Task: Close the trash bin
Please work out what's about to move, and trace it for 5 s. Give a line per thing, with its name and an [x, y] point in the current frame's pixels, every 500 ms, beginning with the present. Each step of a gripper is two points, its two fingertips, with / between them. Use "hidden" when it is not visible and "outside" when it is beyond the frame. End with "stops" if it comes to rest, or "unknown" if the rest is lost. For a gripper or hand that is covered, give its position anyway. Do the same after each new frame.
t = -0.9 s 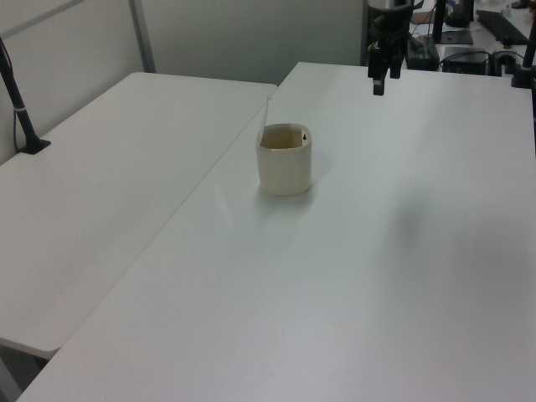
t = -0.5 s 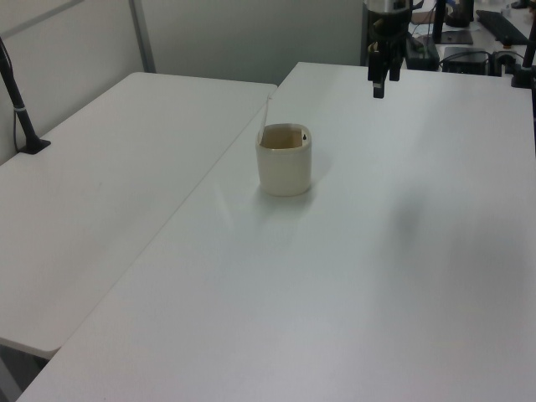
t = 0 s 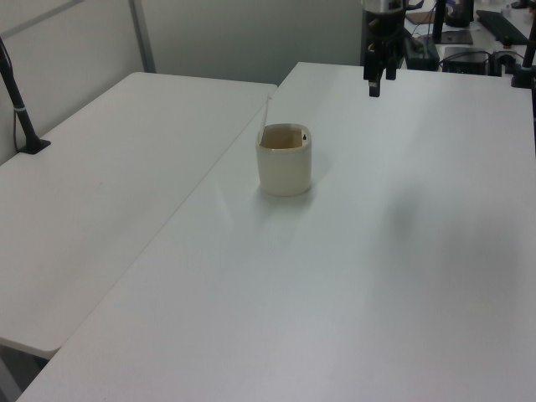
cream trash bin lid: [265, 120] [265, 120] [265, 120] [265, 120] [265, 120] [270, 123] [279, 131] [284, 136] stops
gripper: [390, 80]/[375, 96] [386, 85]/[374, 99] [330, 83]/[328, 86] [277, 70]/[277, 70] [259, 80]/[259, 80] [260, 94]/[260, 94] [288, 122]/[288, 122] [296, 138]/[296, 138] [297, 139]/[297, 139] [322, 126]/[321, 130] [386, 79]/[375, 93]

